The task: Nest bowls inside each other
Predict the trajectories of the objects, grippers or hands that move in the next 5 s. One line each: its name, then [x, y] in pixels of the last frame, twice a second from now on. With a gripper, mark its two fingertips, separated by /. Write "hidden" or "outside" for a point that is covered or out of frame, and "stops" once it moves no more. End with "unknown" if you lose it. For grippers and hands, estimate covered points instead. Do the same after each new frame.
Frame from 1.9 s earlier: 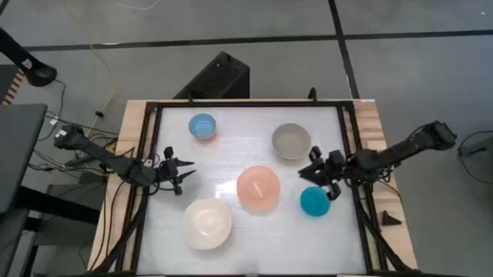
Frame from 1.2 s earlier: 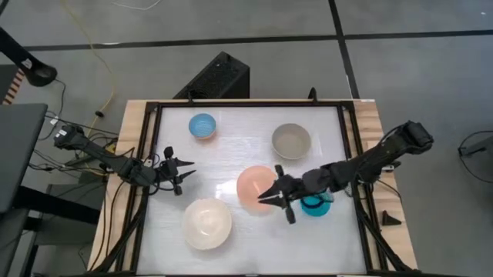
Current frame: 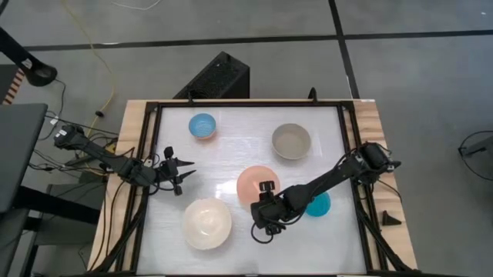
peach bowl: [258, 187] [262, 185] [250, 211] [275, 247] [275, 242] [275, 237] [277, 238] [278, 240] [276, 240] [247, 236] [216, 229]
right gripper: [263, 202]/[266, 215] [266, 204]/[267, 209] [263, 213]/[263, 217] [263, 219]/[265, 224] [273, 228]/[275, 234] [283, 237]/[284, 244] [280, 220]/[278, 231] [278, 214]/[276, 226] [276, 215]/[276, 222] [248, 210]/[247, 213] [219, 204]/[217, 207]

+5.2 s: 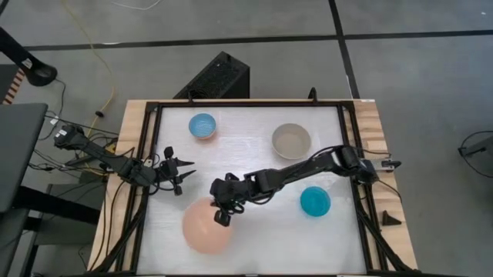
right gripper: [212, 202]/[210, 205] [210, 201]/[208, 204] [211, 197]/[206, 207] [200, 202]/[198, 215] [192, 202]/[189, 207] [188, 205]/[187, 208] [192, 193]/[191, 195] [224, 188]/[224, 195] [272, 156]/[269, 167] [292, 142]/[286, 154] [289, 139]/[281, 150]

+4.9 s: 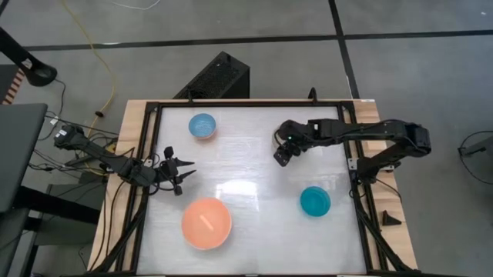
gray bowl: [291, 142] [291, 142] [290, 142] [283, 149] [252, 176] [221, 204] [203, 220] stops
right gripper: [291, 138]/[283, 150] [282, 141]/[274, 152] [279, 146]/[274, 152] [272, 156]/[270, 159] [249, 188]/[249, 191] [227, 220]/[228, 223] [214, 239]/[216, 242] [217, 239]/[219, 242] [217, 235]/[219, 240] [214, 225]/[217, 234] [212, 212]/[215, 224]

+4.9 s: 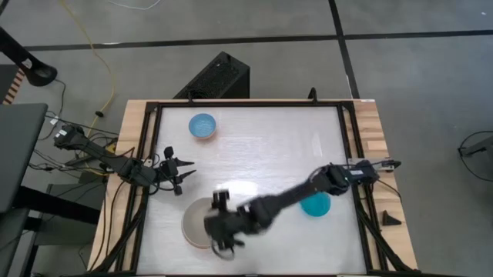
light blue bowl: [203, 126] [203, 126] [203, 126] [203, 127] [209, 124] [215, 136] [212, 202] [205, 217] stops
right gripper: [212, 218]/[215, 230] [211, 187]/[213, 199] [210, 157]/[211, 168] [210, 133]/[210, 142] [214, 133]/[214, 137] [220, 146]/[220, 149] [220, 215]/[222, 218] [214, 231]/[215, 234] stops

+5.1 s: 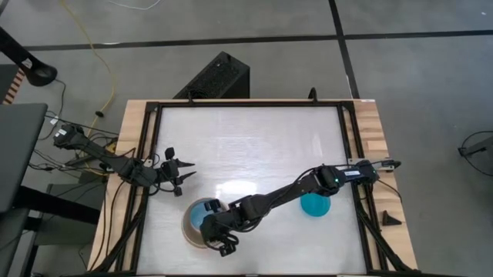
teal bowl: [315, 201] [315, 201] [315, 201] [315, 201] [315, 201] [315, 201] [315, 201] [315, 201] [313, 200] [303, 191] [259, 195]
right gripper: [213, 230]/[215, 233] [213, 227]/[216, 236] [217, 221]/[221, 231] [231, 214]/[234, 225] [258, 215]/[260, 226] [288, 215]/[289, 226] [303, 205]/[307, 215] [304, 205]/[309, 215] [303, 208]/[304, 212] [291, 201]/[293, 205] [254, 209]/[255, 213]

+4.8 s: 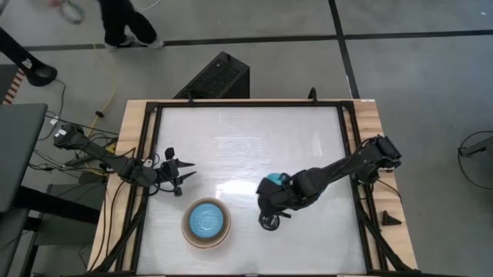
teal bowl: [277, 189] [232, 205] [210, 215] [205, 218] stops
right gripper: [270, 201]/[271, 205] [230, 221]/[230, 225] [212, 230]/[214, 234] [209, 233]/[210, 236] [212, 231]/[214, 236] [213, 228]/[216, 236] [216, 223]/[220, 233] [235, 208]/[238, 219] [267, 185]/[268, 196] [292, 164]/[292, 175] [301, 157]/[301, 167]

